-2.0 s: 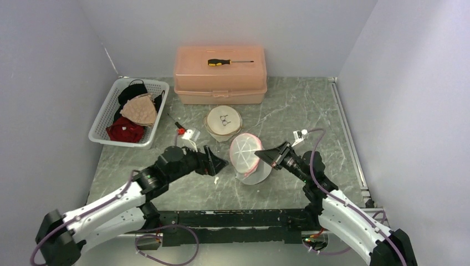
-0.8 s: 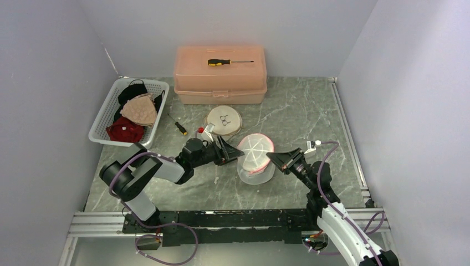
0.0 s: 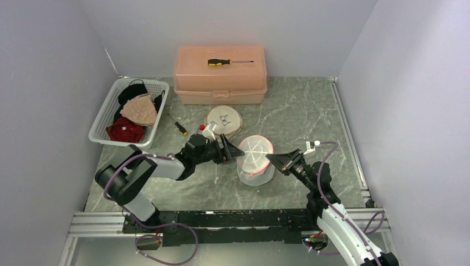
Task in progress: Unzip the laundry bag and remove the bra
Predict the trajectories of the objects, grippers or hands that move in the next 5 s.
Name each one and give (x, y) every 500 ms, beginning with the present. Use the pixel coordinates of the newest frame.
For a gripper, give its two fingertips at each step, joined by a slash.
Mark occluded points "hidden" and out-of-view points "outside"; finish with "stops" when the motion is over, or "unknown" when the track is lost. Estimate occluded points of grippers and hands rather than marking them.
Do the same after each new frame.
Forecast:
white mesh laundry bag with pink trim: (256, 160) (256, 160) (253, 161) (245, 164) (243, 165) (244, 165) (243, 164) (243, 163) (253, 159) (256, 157) (257, 156)
robot's left gripper: (235, 157)/(244, 153) (244, 158)/(247, 157) (241, 155)/(241, 155) (230, 162)/(235, 161) (216, 159)/(228, 157) (221, 162)/(231, 162) (221, 163)/(231, 163) (214, 164)/(224, 164) (209, 163)/(219, 164) (222, 154)/(232, 156) (227, 152)/(235, 152)
robot's right gripper: (267, 155)/(267, 155) (267, 155)/(267, 156) (268, 156)/(273, 161) (269, 157)/(278, 160) (259, 159)/(267, 159) (253, 168)/(260, 170) (260, 161)/(268, 164) (253, 163)/(258, 166) (258, 152)/(258, 152) (262, 150)/(262, 150) (264, 146)/(263, 146)

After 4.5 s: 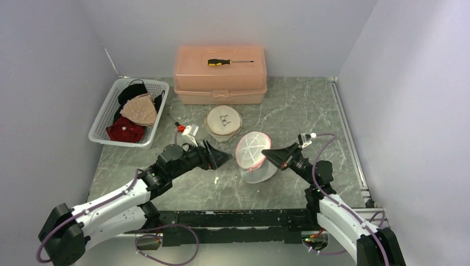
white mesh laundry bag with pink trim: (256, 157) (257, 156) (258, 154) (258, 153) (258, 153) (251, 155) (239, 164) (239, 164) (239, 160) stops
robot's left gripper: (222, 154)/(231, 156) (227, 152)/(235, 153) (234, 153)/(240, 152) (241, 152)/(245, 151) (244, 148)/(245, 148) (234, 150)/(234, 150) (222, 164)/(222, 164) (221, 164)/(221, 164) (224, 156)/(224, 156) (225, 154)/(225, 154) (221, 160)/(229, 157)
robot's right gripper: (262, 150)/(262, 151) (264, 146)/(263, 146) (265, 146)/(265, 146) (266, 146)/(266, 146) (266, 147)/(266, 147) (264, 150)/(264, 150) (256, 162)/(261, 164) (256, 167)/(265, 166) (244, 179)/(253, 175) (241, 172)/(249, 169) (248, 163)/(250, 163)

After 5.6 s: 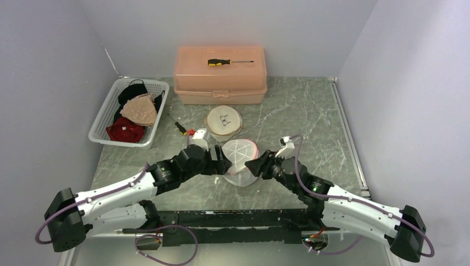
white mesh laundry bag with pink trim: (240, 162) (242, 163) (241, 163) (241, 163) (241, 164) (242, 164) (242, 166) (242, 171) (238, 173) (235, 173) (233, 172)
robot's left gripper: (213, 162)/(231, 163) (218, 161)/(235, 174) (229, 166)/(237, 185) (235, 163)/(239, 173) (236, 169)/(236, 169) (235, 172)/(235, 172) (233, 174)/(233, 174) (233, 172)/(233, 172) (229, 167)/(229, 167) (227, 164)/(227, 164) (226, 163)/(226, 163)
robot's right gripper: (246, 162)/(254, 162) (254, 160)/(263, 161) (254, 162)/(263, 162) (257, 161)/(265, 161) (255, 162)/(264, 161) (248, 165)/(254, 162) (245, 165)/(252, 163) (255, 154)/(261, 153) (243, 160)/(249, 157) (240, 163)/(245, 160) (238, 164)/(244, 161)

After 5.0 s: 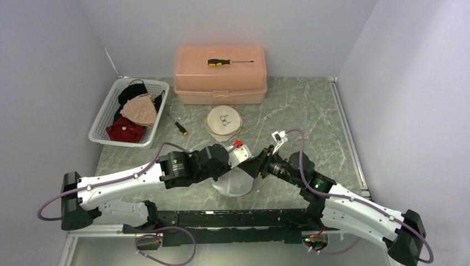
white mesh laundry bag with pink trim: (233, 172) (233, 172) (233, 172) (232, 172) (233, 173) (236, 171) (240, 169) (240, 171) (241, 171) (245, 173) (246, 174)
robot's left gripper: (226, 163)/(226, 163) (226, 163)/(226, 163) (226, 162)/(226, 162) (226, 162)/(226, 162) (226, 164)/(226, 164) (228, 164)/(228, 164) (226, 142)/(238, 158) (240, 153)/(249, 173) (241, 162)/(247, 174) (241, 164)/(241, 164) (237, 165)/(237, 165)
robot's right gripper: (238, 164)/(244, 161) (239, 162)/(242, 161) (238, 164)/(240, 163) (240, 166)/(240, 166) (248, 165)/(248, 165) (257, 162)/(257, 162) (254, 159)/(254, 158) (251, 162)/(251, 162) (251, 164)/(251, 163) (254, 164)/(255, 164) (259, 159)/(260, 159)

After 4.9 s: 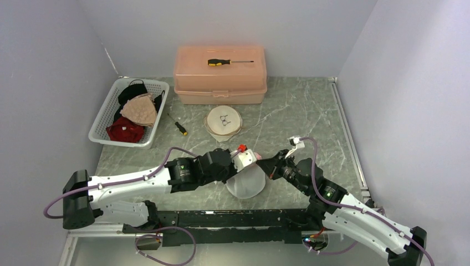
white mesh laundry bag with pink trim: (245, 174) (250, 169) (246, 164) (246, 164) (248, 164) (246, 163) (247, 162) (249, 163) (248, 163) (249, 165) (250, 168)
robot's left gripper: (237, 165)/(237, 165) (238, 158)/(238, 158) (231, 135)/(241, 151) (244, 155)/(251, 178) (247, 149)/(254, 169) (246, 149)/(252, 171) (250, 157)/(252, 178) (251, 151)/(254, 171) (252, 153)/(254, 172) (254, 159)/(254, 159) (251, 161)/(251, 161)

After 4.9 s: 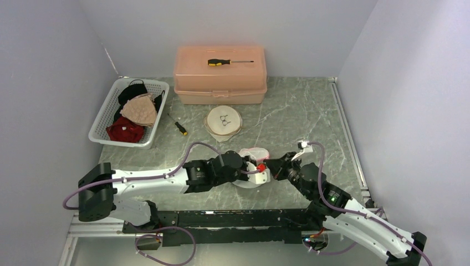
robot's left gripper: (251, 161)/(251, 161) (247, 164)/(247, 164) (249, 155)/(249, 155) (236, 143)/(245, 164) (260, 151)/(265, 175) (260, 154)/(262, 170) (255, 159)/(255, 159) (244, 160)/(244, 160) (240, 154)/(242, 159) (241, 151)/(248, 174) (259, 153)/(263, 174)
robot's right gripper: (266, 159)/(267, 159) (267, 155)/(267, 155) (270, 150)/(271, 150) (269, 155)/(270, 155) (266, 157)/(267, 157) (265, 159)/(265, 159) (262, 161)/(263, 160) (266, 156)/(266, 156) (266, 151)/(266, 151) (263, 154)/(264, 154) (262, 157)/(263, 156)

